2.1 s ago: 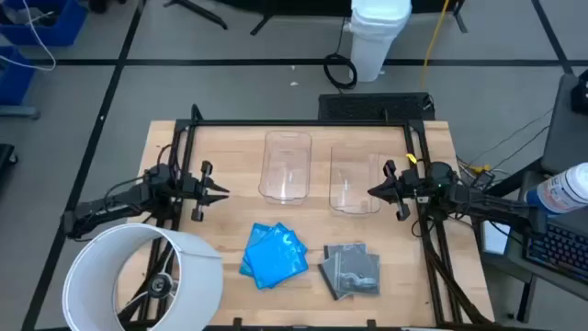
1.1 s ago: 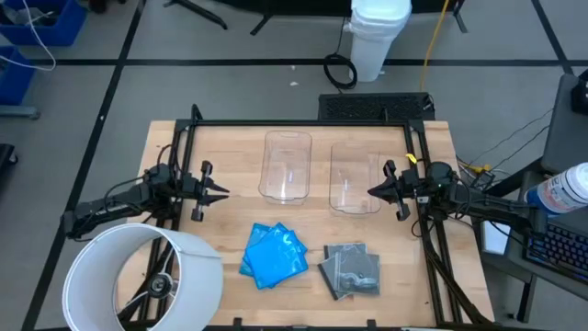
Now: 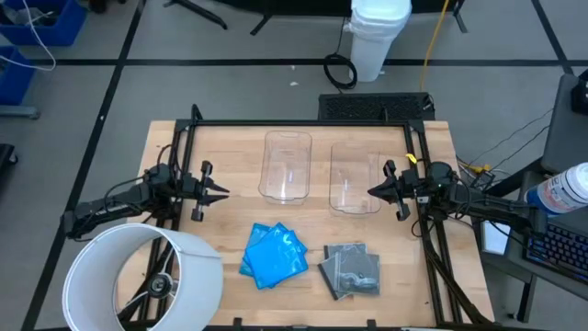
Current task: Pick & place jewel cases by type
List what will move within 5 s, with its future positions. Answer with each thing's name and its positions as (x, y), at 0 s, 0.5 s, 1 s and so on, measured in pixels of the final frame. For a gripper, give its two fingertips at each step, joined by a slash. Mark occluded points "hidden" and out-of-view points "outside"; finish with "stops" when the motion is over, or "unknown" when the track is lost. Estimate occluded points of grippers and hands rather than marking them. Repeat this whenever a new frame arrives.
robot's left gripper: (231, 193)/(230, 197) (231, 193)/(230, 197) (231, 193)/(230, 197) (231, 193)/(230, 197) (231, 193)/(230, 197) (230, 191)/(229, 195) (231, 191)/(229, 194) (233, 184)/(233, 188) (246, 189)/(246, 192) (287, 193)/(287, 197) (324, 192)/(323, 196)
robot's right gripper: (366, 193)/(366, 193) (366, 193)/(366, 193) (366, 193)/(366, 193) (366, 193)/(366, 193) (366, 193)/(366, 193) (366, 193)/(366, 193) (370, 187)/(370, 187) (378, 166)/(379, 164) (381, 180)/(381, 179) (388, 177)/(389, 176) (386, 182)/(386, 182)

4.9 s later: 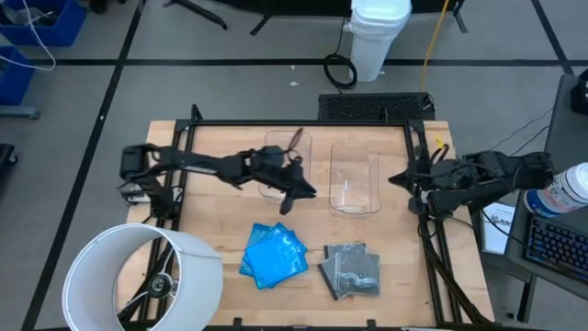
robot's left gripper: (318, 193)/(317, 196) (340, 221)/(339, 225) (339, 265)/(336, 269) (342, 271)/(340, 275) (343, 277)/(341, 281) (339, 278)/(338, 281) (339, 272)/(338, 274) (337, 273)/(337, 273) (337, 268)/(337, 269) (341, 269)/(340, 270) (336, 268)/(335, 269)
robot's right gripper: (387, 179)/(387, 179) (392, 192)/(392, 192) (384, 216)/(384, 216) (388, 234)/(388, 234) (394, 261)/(394, 261) (393, 275)/(393, 275) (388, 281)/(388, 280) (390, 296)/(392, 292) (385, 296)/(386, 291) (382, 289)/(385, 285) (380, 287)/(383, 284)

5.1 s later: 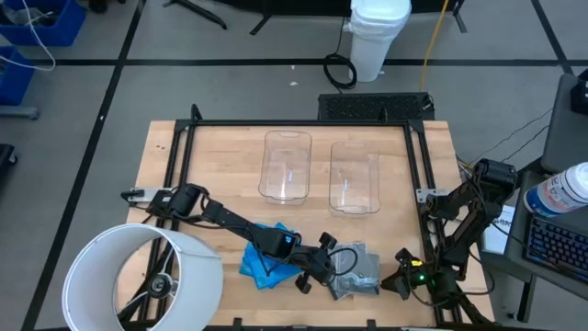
robot's right gripper: (380, 286)/(382, 283) (377, 294)/(380, 290) (377, 294)/(379, 291) (382, 303)/(385, 299) (382, 298)/(385, 292) (381, 293)/(384, 287) (380, 290)/(383, 285) (376, 284)/(379, 279) (374, 280)/(377, 274) (375, 281)/(377, 277) (377, 283)/(377, 283)

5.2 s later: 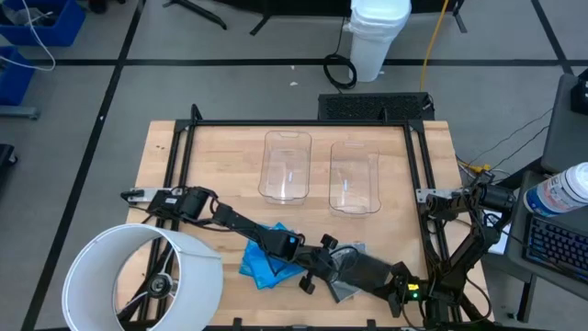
dark gray jewel case: (365, 271) (369, 268) (372, 270) (371, 237) (370, 203) (367, 177) (361, 179) (365, 179) (356, 184) (353, 185) (350, 187)
robot's left gripper: (336, 270)/(336, 270) (338, 271)/(337, 272) (334, 276)/(333, 277) (324, 283)/(323, 284) (325, 275)/(324, 277) (325, 274)/(324, 276) (326, 270)/(325, 272) (329, 261)/(328, 262) stops
robot's right gripper: (377, 284)/(377, 283) (379, 287)/(379, 286) (378, 285)/(378, 284) (376, 245)/(376, 245) (387, 192)/(387, 191) (383, 195)/(384, 195) (373, 194)/(373, 193) (369, 198)/(369, 198) (358, 199)/(358, 199) stops

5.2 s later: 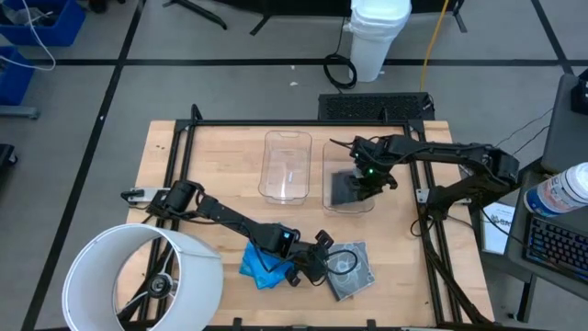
robot's left gripper: (325, 263)/(324, 264) (325, 263)/(324, 265) (332, 253)/(331, 254) (307, 239)/(306, 241) (311, 238)/(311, 238) (301, 217)/(300, 217) (277, 214)/(276, 215) (268, 223)/(268, 224) (267, 230)/(267, 231) (264, 241)/(263, 241) (262, 246)/(262, 247)
robot's right gripper: (358, 199)/(362, 199) (364, 195)/(371, 195) (380, 181)/(381, 180) (352, 223)/(352, 223) (341, 231)/(341, 231) (338, 233)/(338, 233) (324, 241)/(324, 241) (310, 242)/(310, 242) (303, 283)/(304, 273) (296, 300)/(298, 290) (299, 292)/(303, 290)

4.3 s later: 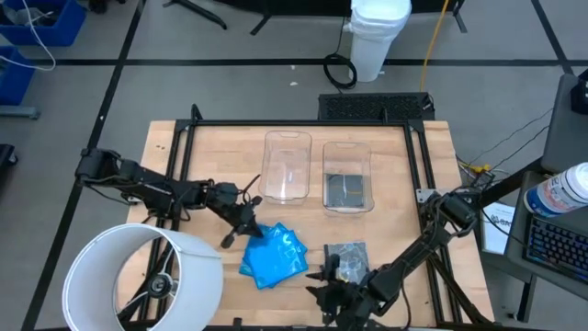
robot's right gripper: (306, 287)/(306, 277) (295, 294)/(299, 291) (294, 295)/(298, 290) (296, 300)/(295, 292) (307, 282)/(302, 266) (305, 273)/(300, 260) (300, 269)/(297, 256) (297, 270)/(294, 257) (298, 267)/(294, 256) (297, 264)/(296, 260) (296, 265)/(296, 263)

